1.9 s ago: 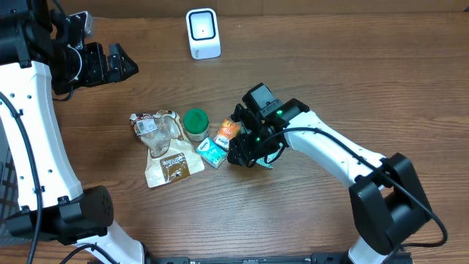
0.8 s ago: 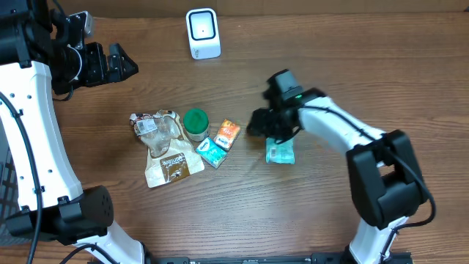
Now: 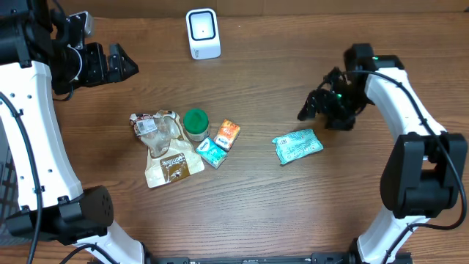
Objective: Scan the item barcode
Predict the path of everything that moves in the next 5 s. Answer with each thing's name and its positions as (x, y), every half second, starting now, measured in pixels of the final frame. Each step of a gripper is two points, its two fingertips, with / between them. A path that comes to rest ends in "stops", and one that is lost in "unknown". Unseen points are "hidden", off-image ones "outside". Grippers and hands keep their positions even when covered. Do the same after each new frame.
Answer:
large light-teal wipes packet: (298, 146) (298, 146) (298, 146) (296, 146) (292, 142) (290, 133) (280, 128) (269, 123) (266, 116) (258, 49) hidden
robot's right gripper: (300, 120)/(323, 127) (306, 132)/(325, 136) (302, 142)/(318, 144) (297, 140)/(307, 142) (301, 146)/(301, 146) (302, 128)/(302, 128) (317, 120)/(317, 120) (280, 123)/(280, 123) (274, 123)/(274, 123) (274, 56)/(274, 56) outside

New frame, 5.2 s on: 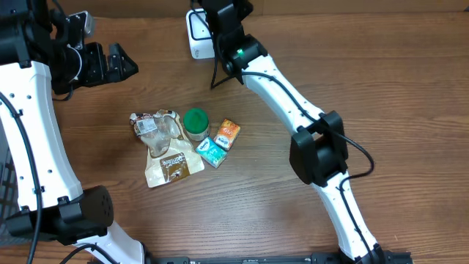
large light-teal wipes packet: hidden (210, 13) (212, 15) (206, 11) (201, 7) hidden hidden (329, 77) (343, 110) (348, 117) (353, 124)
robot's right gripper: outside (216, 12)/(216, 12) (215, 13)/(215, 12) (203, 7)/(203, 6) outside outside (288, 4)/(290, 3) (348, 75)/(348, 75) (359, 116)/(359, 116) (359, 117)/(378, 127) (287, 91)/(306, 97)

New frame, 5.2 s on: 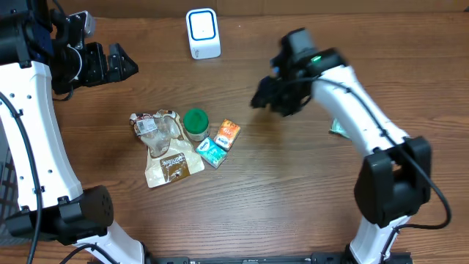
small orange tissue pack: (227, 134) (227, 134) (230, 137) (251, 133) (263, 129) (263, 129) (262, 128) (259, 125) (257, 125) (257, 119) (251, 93)
robot's right gripper: (254, 105)/(270, 109) (225, 128)/(229, 128) (221, 143)/(224, 143) (255, 136)/(263, 135) (274, 121)/(282, 121) (272, 137)/(280, 139) (270, 136)/(277, 138) (268, 134)/(276, 136) (261, 136)/(264, 137) (262, 134)/(262, 134) (254, 107)/(254, 107)

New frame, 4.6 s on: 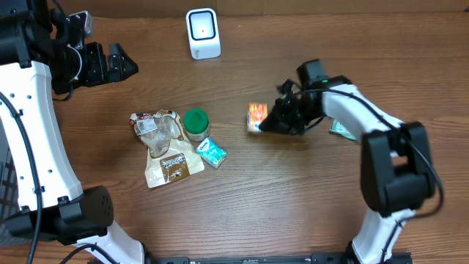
small orange tissue pack: (257, 117) (250, 91) (249, 85) (251, 89) (270, 93) (275, 34) hidden hidden hidden hidden (274, 56)
robot's right gripper: (261, 128)/(262, 128) (253, 103)/(253, 103) (254, 102)/(254, 102) (252, 101)/(252, 101) (278, 122)/(278, 122) (258, 23)/(259, 23) (216, 3)/(216, 3) (210, 32)/(211, 32) (212, 31)/(212, 31) (216, 18)/(216, 18) (256, 52)/(256, 51)

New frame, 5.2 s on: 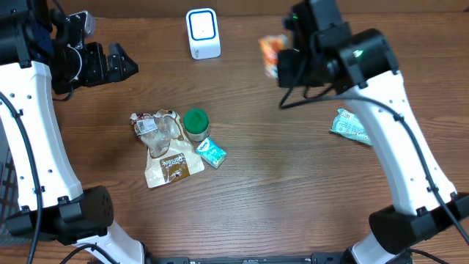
small orange tissue pack: (274, 56) (316, 99) (332, 114) (330, 118) stops
small teal tissue pack: (211, 153) (211, 153) (211, 153) (211, 153) (211, 153) (211, 153) (211, 153) (211, 154) (217, 154) (227, 152) hidden
robot's right gripper: (287, 77)/(287, 77) (322, 114)/(323, 114) (338, 128)/(342, 131) (334, 128)/(348, 136) (310, 114)/(323, 119) (238, 130)/(241, 130) (212, 140)/(212, 140) (212, 156)/(212, 156) (226, 157)/(226, 157) (236, 140)/(236, 140) (213, 182)/(213, 182)

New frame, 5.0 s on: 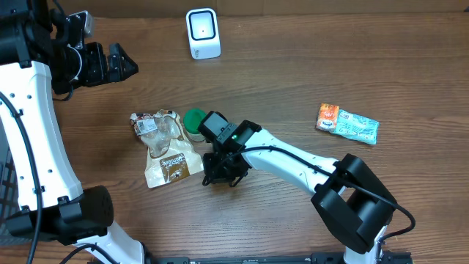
small teal tissue pack: hidden (231, 148) (232, 139) (232, 139) (232, 139) (241, 144) (248, 148) (248, 148) hidden hidden (253, 138)
robot's right gripper: (214, 182)/(215, 182) (236, 162)/(236, 162) (249, 132)/(250, 132) (240, 127)/(246, 129) (218, 122)/(224, 123) (225, 133)/(225, 133) (248, 129)/(248, 129) (249, 142)/(249, 142) (236, 177)/(236, 177) (251, 164)/(251, 164) (261, 155)/(261, 155)

